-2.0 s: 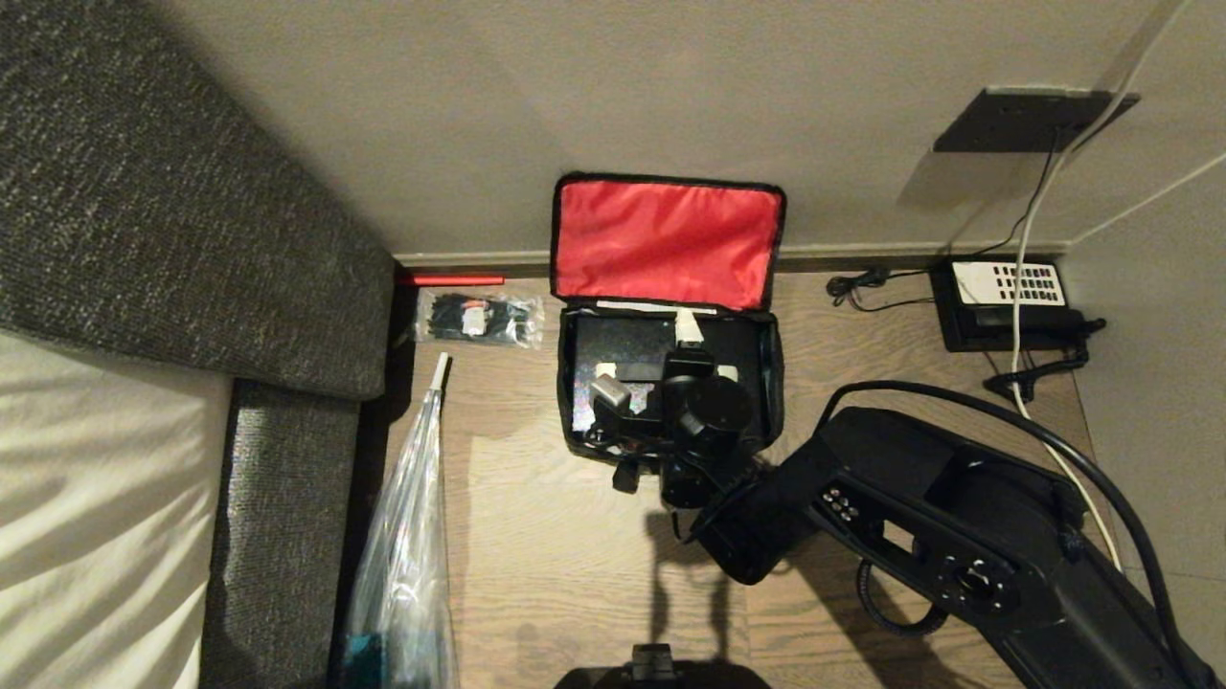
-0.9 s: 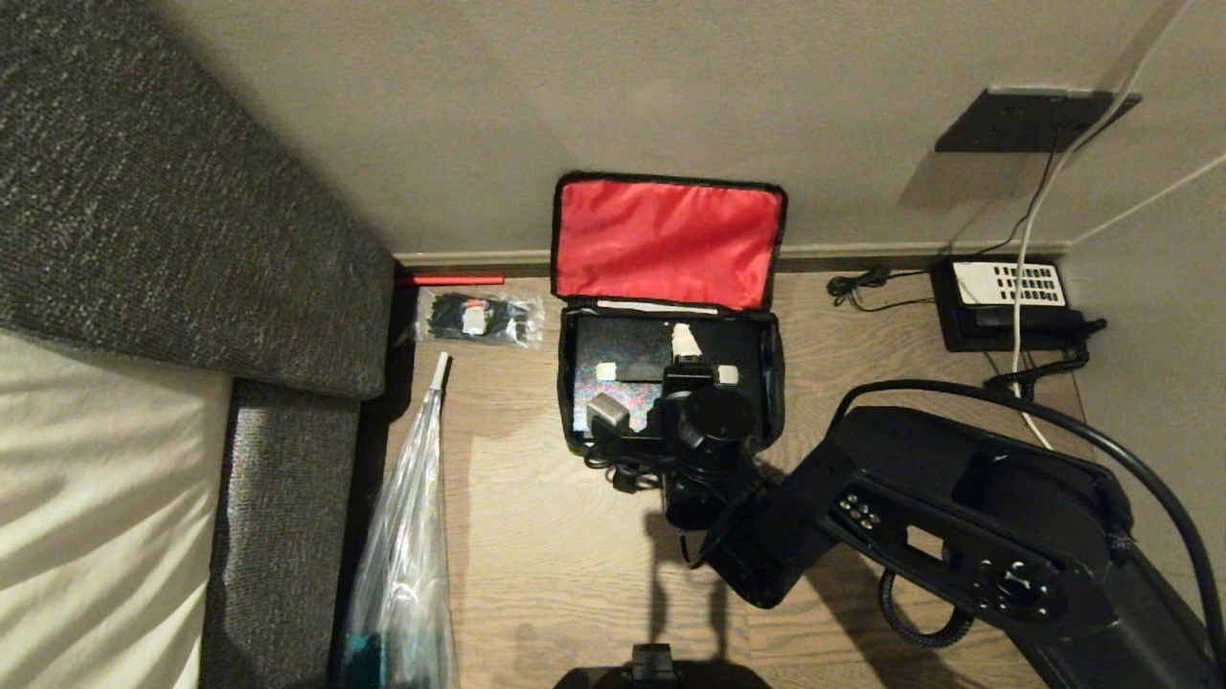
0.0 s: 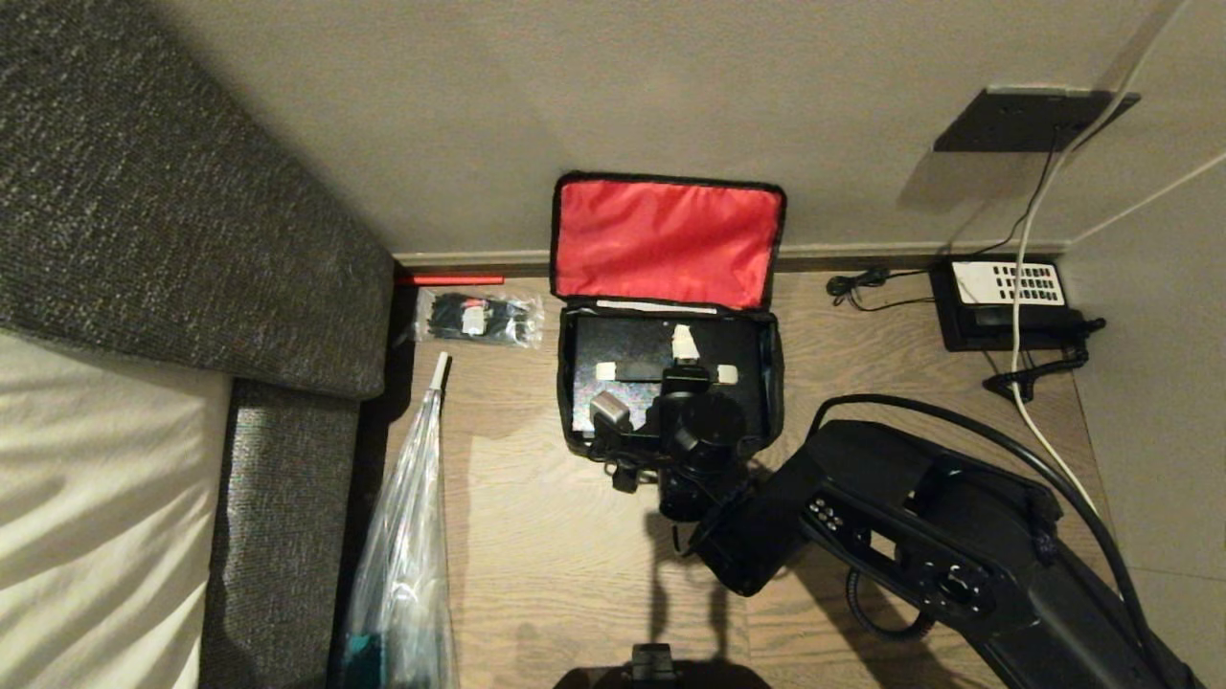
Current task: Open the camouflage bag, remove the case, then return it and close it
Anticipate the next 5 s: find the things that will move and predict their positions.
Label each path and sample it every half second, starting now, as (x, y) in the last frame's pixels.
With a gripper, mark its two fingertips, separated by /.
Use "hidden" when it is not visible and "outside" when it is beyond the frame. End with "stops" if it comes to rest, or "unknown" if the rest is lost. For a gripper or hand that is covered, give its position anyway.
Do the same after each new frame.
robot's right gripper: (677, 381)/(691, 327) (684, 368)/(699, 316) (681, 367)/(697, 317) (681, 375)/(696, 326) (681, 381)/(694, 333) (684, 385)/(697, 337) (687, 384)/(692, 359) (689, 375)/(689, 372) (691, 371)/(691, 368) (701, 369)/(701, 366) (688, 339)/(689, 335)

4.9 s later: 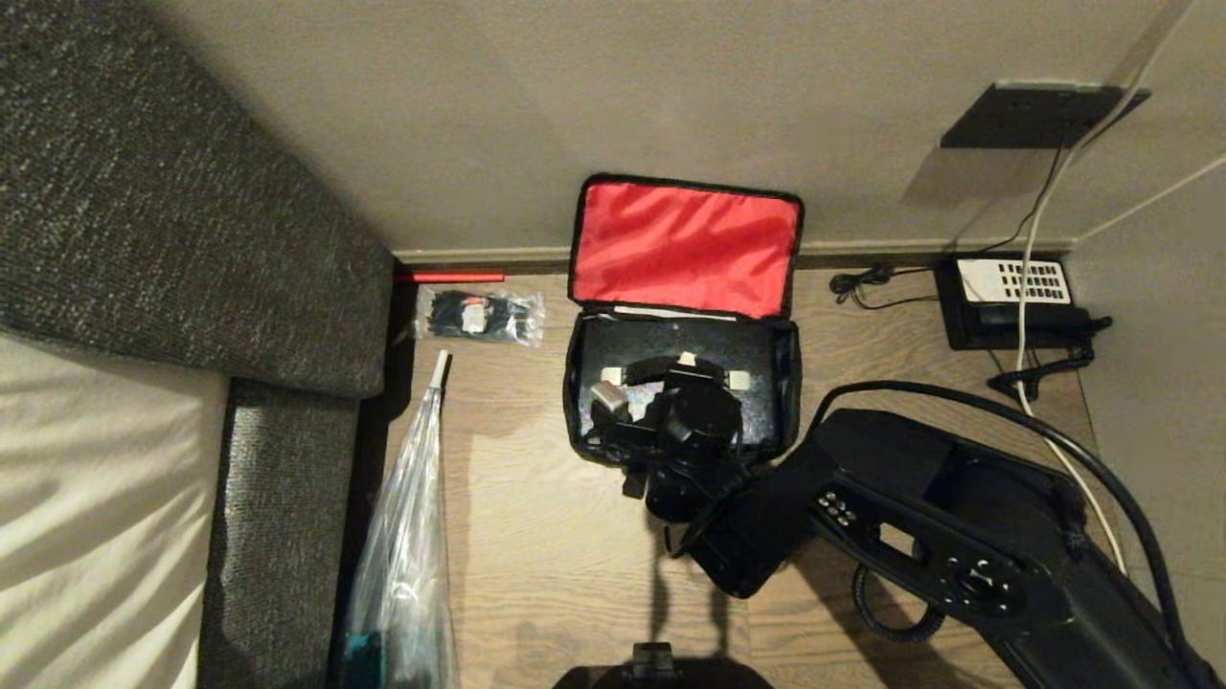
black case with handle: (680, 385) (673, 376) (665, 366) (666, 349) (665, 335) (666, 319) (672, 308) (686, 312) (715, 308) (737, 303) (756, 297)
robot's right gripper: (687, 345)/(688, 341) (684, 329)/(686, 325) (677, 312)/(678, 308) (679, 288)/(681, 284) (681, 271)/(683, 266) (684, 250)/(686, 245) (693, 238)/(696, 233) (710, 243)/(712, 238) (738, 236)/(741, 230) (769, 230)/(773, 224) (793, 223)/(797, 217)

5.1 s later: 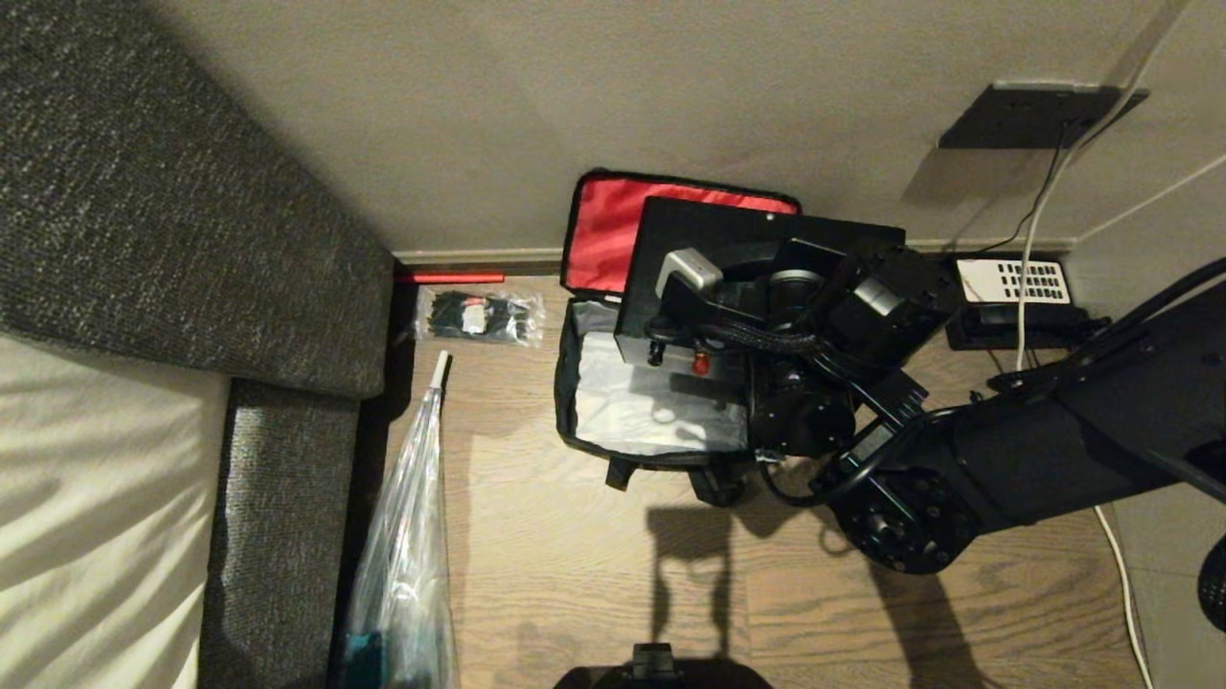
black case with handle: (759, 297) (784, 297) (803, 297) (822, 297) (835, 299) (848, 300) (872, 300) (941, 304) (924, 356) (913, 381) (910, 387)
robot's right gripper: (796, 222)/(800, 216) (825, 219)/(829, 213) (850, 216)/(854, 210) (865, 219)/(869, 213) (876, 221)/(880, 216) (894, 221)/(899, 215) (925, 221)/(930, 216) (1043, 218)/(1048, 212) (1035, 284)/(1039, 280) (975, 352)/(986, 335) (963, 426)/(985, 376)

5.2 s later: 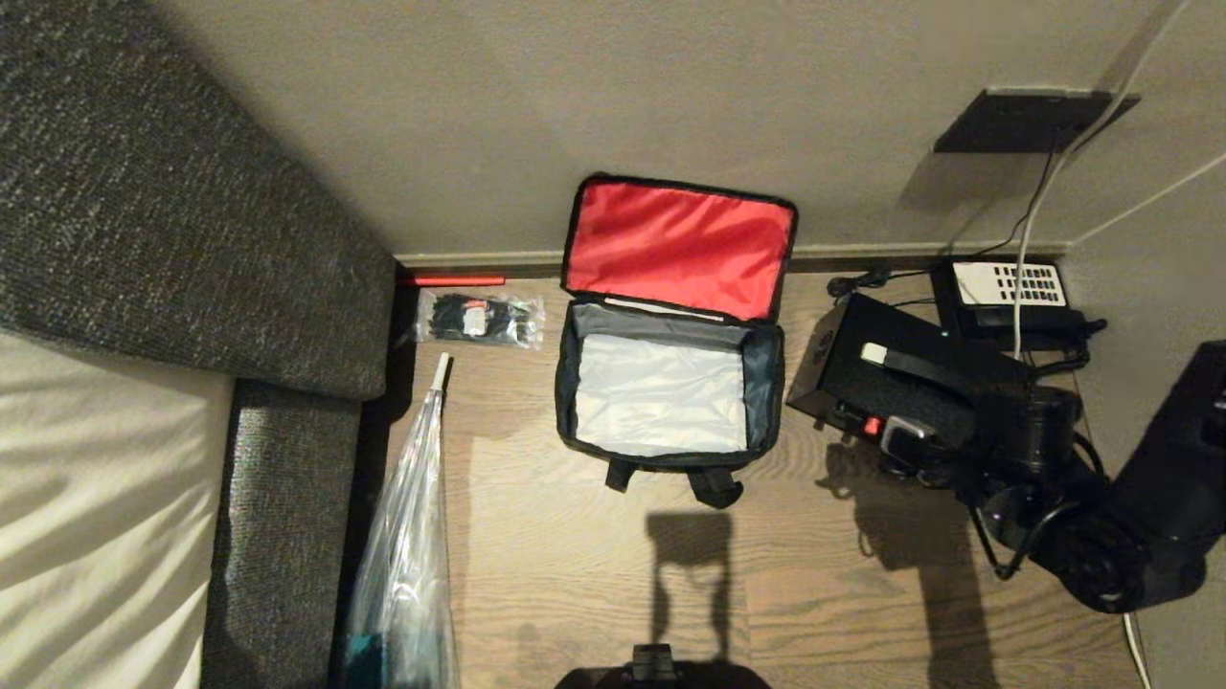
black case with handle: (910, 387) (910, 387) (910, 387) (910, 387) (910, 387) (910, 387) (910, 387) (910, 387) (900, 402) (895, 411) (895, 411)
camouflage bag with red-lined lid: (674, 327) (674, 327) (674, 327) (674, 327) (674, 327) (674, 327) (674, 327) (674, 327) (670, 348) (669, 359) (669, 360)
robot's right gripper: (978, 441)/(995, 398) (1097, 402)/(1098, 400) outside outside outside stops

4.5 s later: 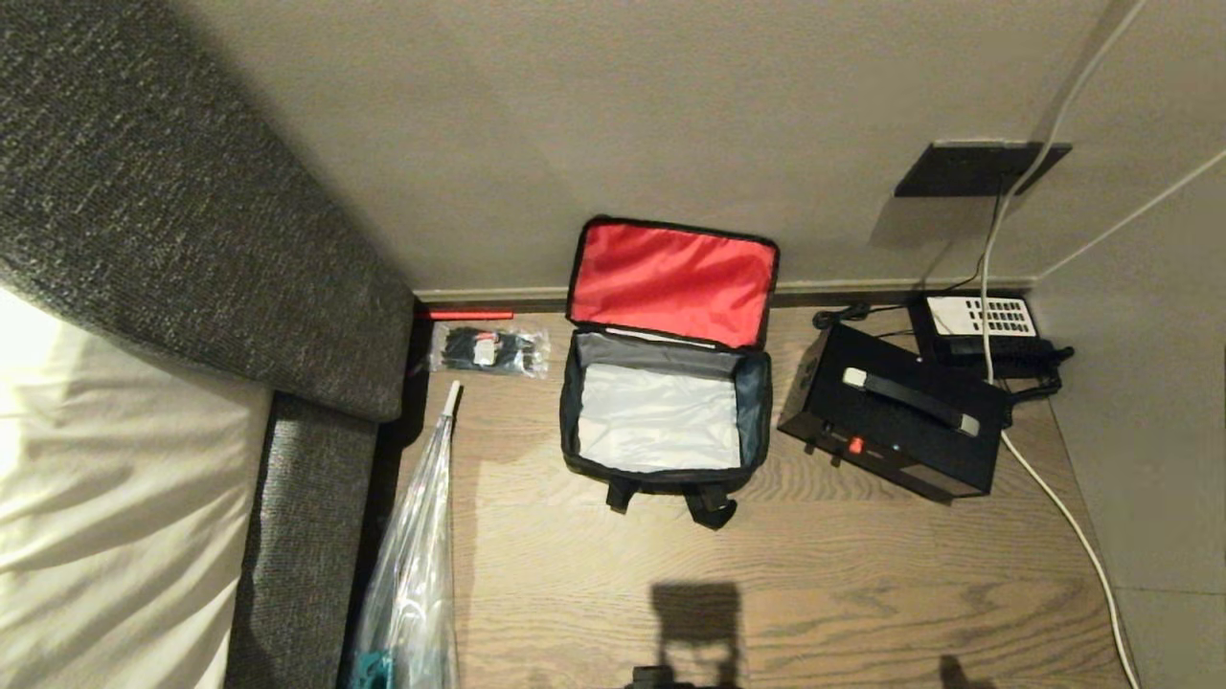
robot's right gripper: outside outside outside outside outside outside (968, 384)/(969, 384) (901, 346)/(931, 337) (907, 373)/(960, 339) (986, 406)/(1033, 345) (959, 407)/(1006, 348)

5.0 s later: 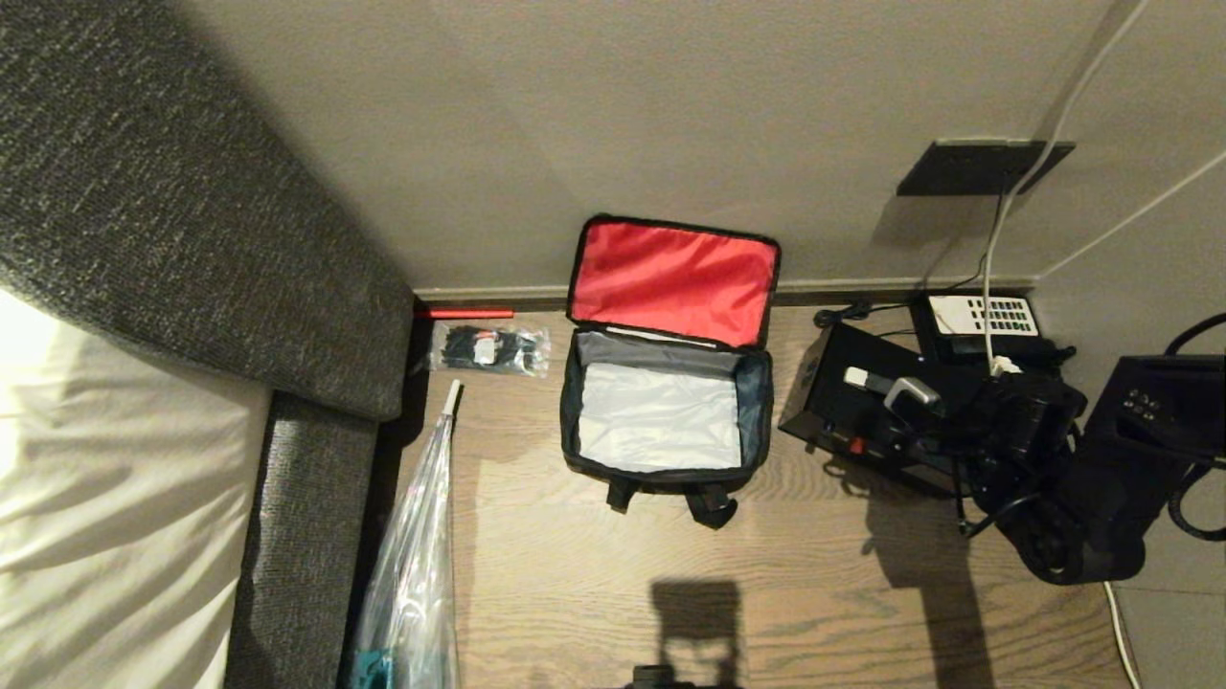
robot's right gripper: (959, 407)/(1006, 348) (938, 400)/(983, 346) (927, 401)/(971, 348) (923, 399)/(967, 346) (923, 387)/(970, 333) (923, 398)/(966, 341) (915, 397)/(957, 342) (917, 370)/(962, 318) (942, 353)/(991, 303) (945, 352)/(994, 305) (953, 347)/(975, 326)

